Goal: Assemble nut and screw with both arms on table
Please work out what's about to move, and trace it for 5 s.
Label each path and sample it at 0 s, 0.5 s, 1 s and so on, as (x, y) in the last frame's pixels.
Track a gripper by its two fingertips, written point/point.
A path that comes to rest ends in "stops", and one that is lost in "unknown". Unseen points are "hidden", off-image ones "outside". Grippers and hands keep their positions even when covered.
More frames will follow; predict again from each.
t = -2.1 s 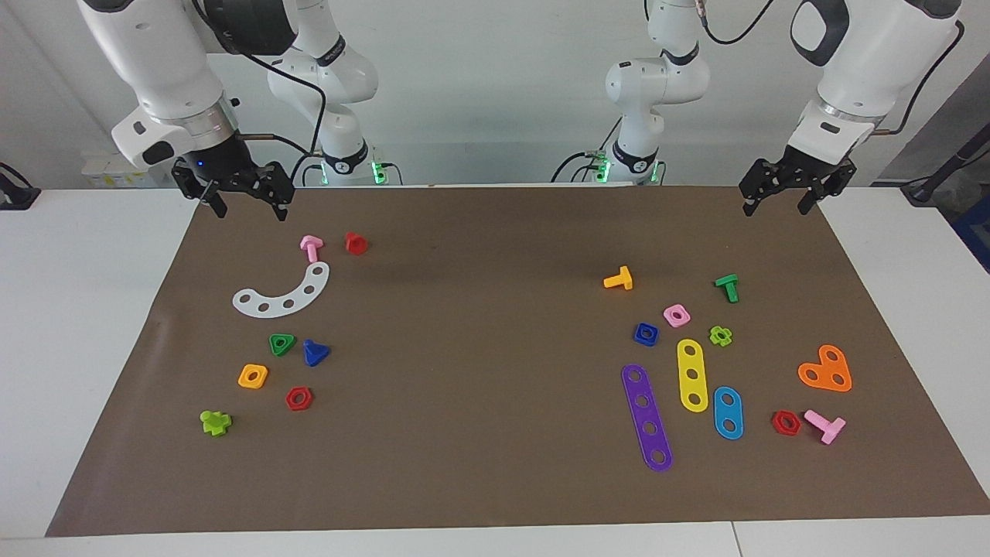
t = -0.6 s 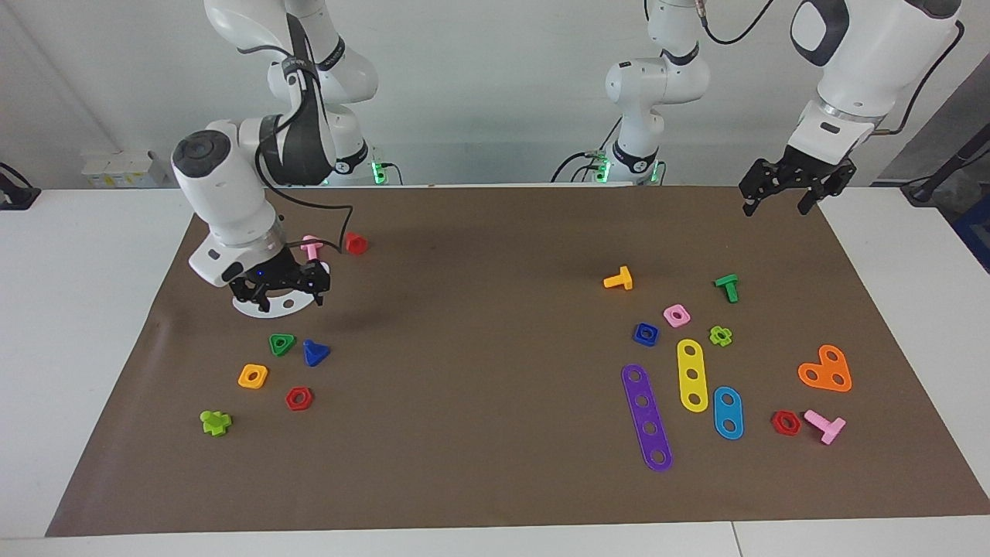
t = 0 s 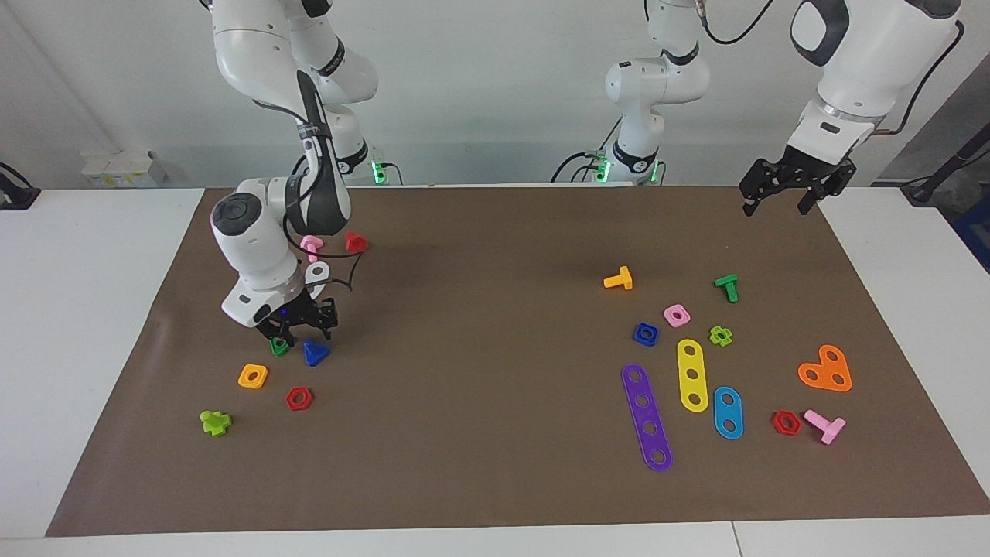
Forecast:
blue triangular-head screw: (316, 353) (316, 353) (315, 353) (313, 354) (353, 350) (444, 338) (495, 339) (505, 347) stops
robot's left gripper: (752, 211)/(803, 209) (752, 211)/(803, 209) (752, 211)/(803, 209) (752, 211)/(803, 209) (752, 211)/(803, 209) (752, 211)/(803, 209) (752, 211)/(803, 209) (752, 211)/(803, 209) (749, 213)/(801, 211) (713, 234)/(764, 235) (663, 300)/(710, 307)
robot's right gripper: (292, 343)/(326, 337) (302, 348)/(322, 344) (302, 350)/(321, 346) (307, 349)/(316, 348) (307, 346)/(316, 344) (430, 334)/(440, 333) (503, 335)/(512, 335) (499, 344)/(509, 343) (471, 334)/(514, 337) (348, 294)/(398, 305) (247, 236)/(300, 245)

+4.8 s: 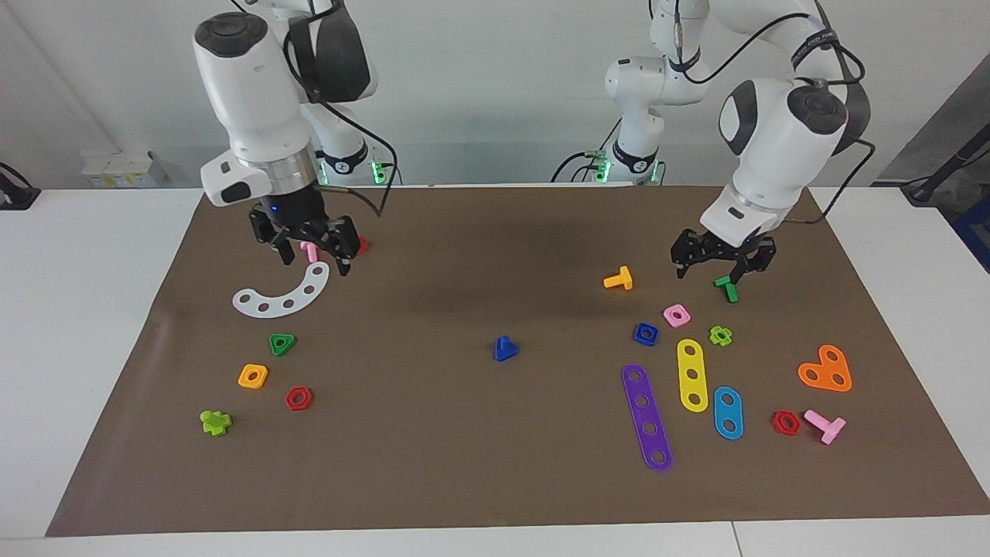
blue square nut: (645, 334) (645, 334) (645, 334) (645, 334) (643, 333) (642, 333) (644, 334) (639, 334) (588, 324) (543, 327) (516, 331)
robot's left gripper: (683, 274)/(733, 278) (652, 311)/(696, 319) (636, 323)/(674, 334) (633, 327)/(667, 337) (628, 324)/(657, 334) (630, 325)/(654, 333) (635, 327)/(655, 334) (630, 327)/(651, 331) (577, 319)/(598, 318) (529, 323)/(550, 321) (502, 327)/(523, 325)
robot's right gripper: (291, 262)/(342, 272) (226, 217)/(280, 225) (217, 210)/(272, 213) stops

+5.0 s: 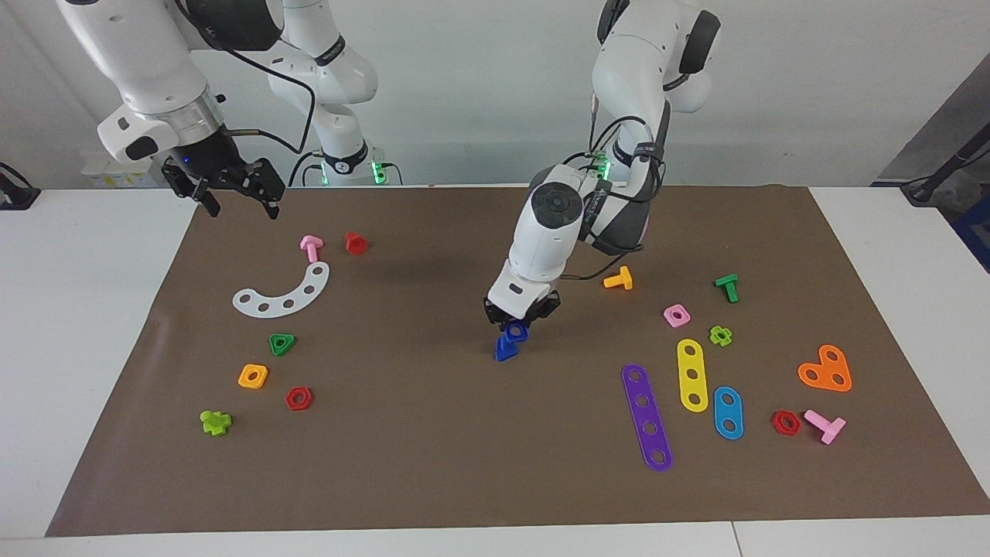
robot's left gripper: (503, 327)/(524, 325) (498, 333)/(519, 331) (495, 335)/(516, 333) (493, 336)/(514, 334) (491, 340)/(517, 337) (496, 342)/(538, 336) (586, 324)/(633, 318) (691, 271)/(737, 268) (751, 222)/(800, 217) (747, 208)/(799, 203) (756, 216)/(809, 211)

